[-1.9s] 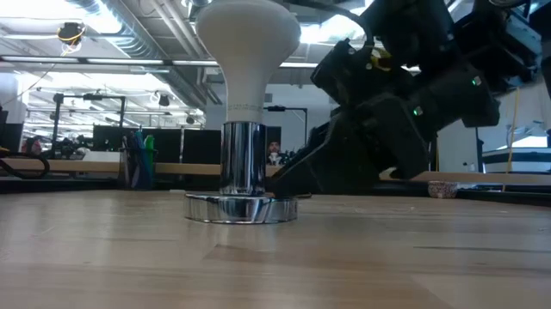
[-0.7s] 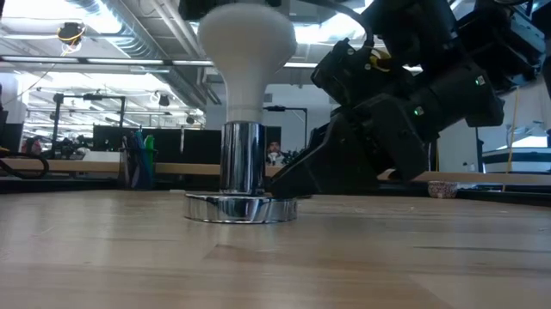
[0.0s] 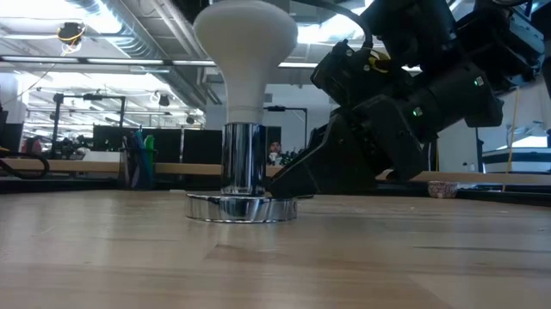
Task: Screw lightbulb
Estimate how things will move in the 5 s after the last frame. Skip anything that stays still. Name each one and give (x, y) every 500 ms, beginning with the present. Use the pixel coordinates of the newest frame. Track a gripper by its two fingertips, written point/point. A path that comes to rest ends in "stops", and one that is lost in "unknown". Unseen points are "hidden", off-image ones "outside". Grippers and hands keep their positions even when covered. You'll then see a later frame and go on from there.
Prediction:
white lightbulb: (245, 54) (254, 45) (238, 51) (238, 52) (264, 44) (269, 44) (241, 59) (245, 60) (254, 64) (264, 68) (272, 56)
chrome lamp base with socket: (243, 181) (235, 178) (233, 181) (231, 181) (233, 174) (234, 172) (233, 180) (235, 180) (242, 180) (250, 180) (256, 168)
robot's left gripper: (211, 37)/(202, 11) (205, 25)/outside outside (182, 49)/(178, 21) (235, 32)/outside (166, 30)/outside (143, 86)/(131, 57) (224, 122)/(228, 99) (246, 122)/(256, 105) (273, 118)/(286, 100) (280, 110)/(289, 101)
robot's right gripper: (276, 202)/(276, 192) (275, 201)/(276, 191) (276, 202)/(276, 192) (267, 195)/(269, 186) (269, 199)/(271, 190) (267, 199)/(271, 192) (267, 199)/(271, 192) (267, 198)/(271, 192) stops

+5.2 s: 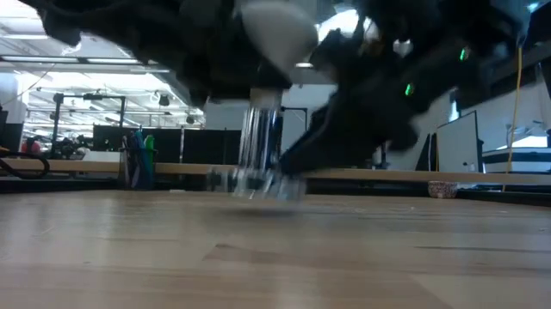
chrome lamp base with socket: (258, 160) (275, 62) (282, 39) hidden hidden (291, 9) hidden hidden hidden hidden (288, 21)
robot's left gripper: (283, 92)/(291, 81) (282, 7)/outside outside outside outside outside outside outside outside outside outside
robot's right gripper: (283, 174)/(280, 166) (301, 50)/(303, 60) (275, 25)/(294, 39) (270, 35)/(280, 41) outside outside outside/(282, 19) outside/(271, 11) outside outside/(321, 23) outside/(284, 15)

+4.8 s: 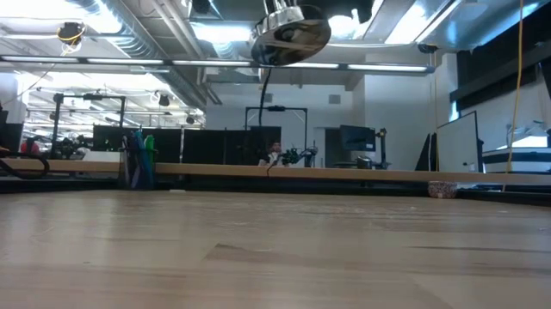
chrome lamp base with socket: (287, 23) (290, 16) (294, 9) (298, 2) (279, 40) hidden hidden hidden (285, 14) (279, 27) (275, 38)
robot's left gripper: outside outside outside outside (274, 0)/outside (272, 10)/outside outside outside outside outside outside
robot's right gripper: outside/(298, 5) (268, 2)/(277, 14) outside outside (280, 6)/(295, 29) (259, 28)/(277, 37) outside outside (310, 2)/(305, 31) outside outside

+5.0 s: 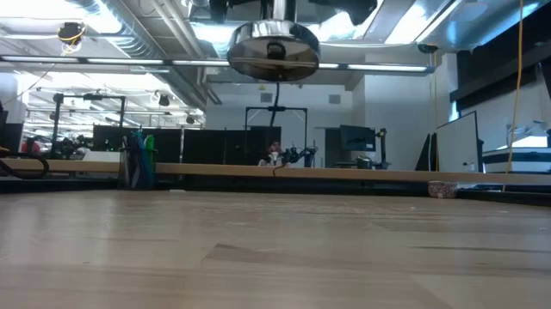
white lightbulb: hidden hidden hidden hidden (274, 0) (290, 84) (288, 89) stops
chrome lamp base with socket: (275, 38) (267, 30) (264, 44) (262, 58) (259, 71) (276, 177) (283, 181) stops
robot's left gripper: outside outside outside outside (283, 24)/(292, 11) (297, 115)/(308, 107) (269, 115)/(278, 109) (251, 82)/(259, 65) (254, 77)/(262, 54) (277, 23)/outside (272, 32)/outside
robot's right gripper: outside outside outside/(308, 16) outside outside/(313, 40) (374, 103)/(352, 120) (374, 105)/(350, 118) (369, 105)/(348, 117) (361, 88)/(342, 106) (422, 83)/(383, 112) (388, 79)/(363, 90)

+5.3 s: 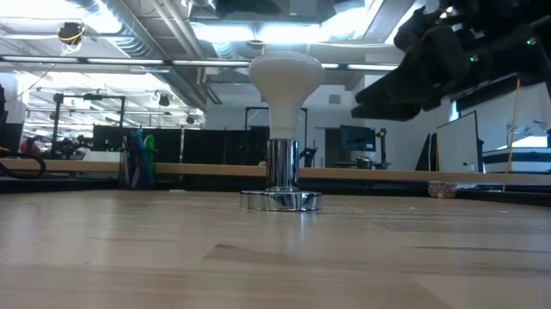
white lightbulb: (286, 90) (286, 90) (286, 90) (286, 90) (286, 90) (286, 90) (286, 90) (293, 91) (298, 90) (294, 67) (278, 4)
chrome lamp base with socket: (282, 181) (282, 181) (282, 181) (282, 181) (282, 181) (282, 181) (282, 181) (288, 182) (294, 178) (298, 152) (299, 85)
robot's left gripper: (279, 13)/outside (279, 7)/outside (272, 13)/outside (236, 37)/(243, 10) (184, 114)/(193, 94) (206, 125)/(222, 93) (245, 131)/(258, 104) (289, 128)/(306, 112) (301, 120)/(318, 107) (305, 109)/(314, 99) (288, 34)/(297, 19)
robot's right gripper: (355, 98)/(351, 112) (355, 97)/(352, 113) (355, 97)/(352, 113) (354, 97)/(352, 113) (355, 97)/(352, 113) (359, 105)/(355, 122) (359, 105)/(355, 121) (359, 106)/(355, 122) (359, 107)/(355, 121) (359, 106)/(355, 121) (339, 49)/(336, 74)

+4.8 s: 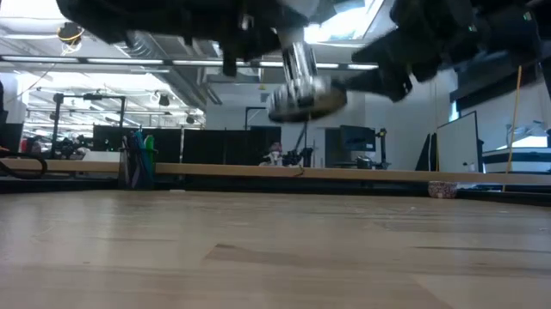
white lightbulb: (283, 2) (269, 7) (272, 0) (273, 0) (272, 0) (273, 0) (280, 0) (280, 0) (268, 3) (256, 5) (247, 7)
chrome lamp base with socket: (304, 87) (291, 82) (289, 79) (290, 77) (287, 77) (289, 81) (304, 79) (305, 71) (299, 72) (292, 74) (287, 75)
robot's left gripper: (300, 43)/(307, 27) (282, 40)/(291, 26) (283, 30)/(292, 17) (284, 26)/(293, 14) (283, 26)/(293, 14) (285, 29)/(294, 17) (297, 20)/(302, 4) (297, 20)/(303, 6) (283, 26)/(291, 10) (269, 40)/(276, 22) (268, 47)/(275, 30)
robot's right gripper: (351, 60)/(343, 85) (337, 63)/(340, 82) (336, 62)/(346, 107) (309, 65)/(319, 106) (305, 82)/(308, 92) (307, 90)/(310, 101) (323, 89)/(325, 98) (311, 77)/(314, 102) outside/(331, 11) outside (322, 59)/(309, 42)

